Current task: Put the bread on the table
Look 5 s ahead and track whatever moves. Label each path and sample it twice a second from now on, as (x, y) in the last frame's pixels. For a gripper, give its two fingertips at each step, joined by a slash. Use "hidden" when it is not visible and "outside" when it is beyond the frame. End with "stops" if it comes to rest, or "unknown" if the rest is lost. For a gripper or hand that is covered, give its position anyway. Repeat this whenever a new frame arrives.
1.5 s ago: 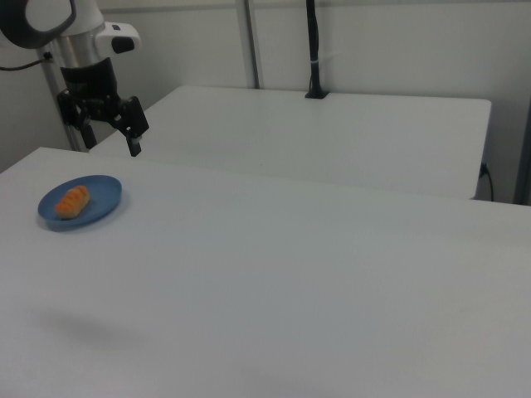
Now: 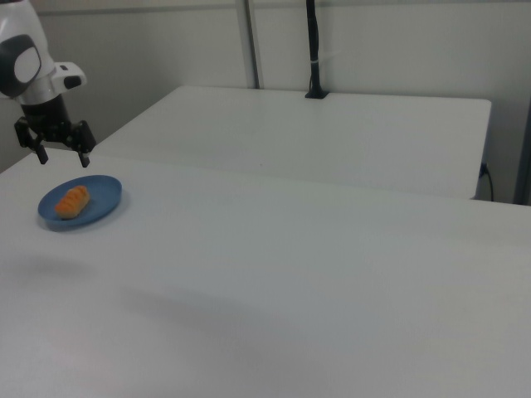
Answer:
orange bread roll: (72, 202) (72, 202) (72, 202) (73, 202) (73, 202) (75, 197) (78, 176) (91, 149) (125, 137) (171, 162) (218, 191)
gripper: (87, 166)/(49, 163) (76, 166)/(43, 162) (77, 181)/(45, 179) (82, 198)/(51, 198) (85, 204)/(58, 207) (79, 206)/(67, 207) (80, 185)/(68, 186) (93, 143)/(82, 143) (127, 138)/(115, 136) (193, 164)/(181, 163) (226, 198)/(214, 196)

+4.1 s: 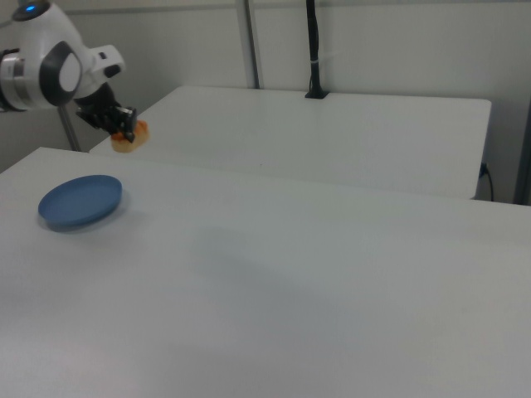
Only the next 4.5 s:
orange bread roll: (129, 136) (177, 166) (224, 195) (232, 206) (237, 216) (241, 221) stops
gripper: (132, 140)/(120, 139) (200, 167)/(188, 166) (229, 200)/(217, 198) (239, 220)/(228, 219) (247, 226)/(227, 223) (249, 212)/(218, 208) (209, 176)/(175, 169) (150, 166)/(118, 153) (114, 158)/(80, 147) (136, 153)/(97, 147)

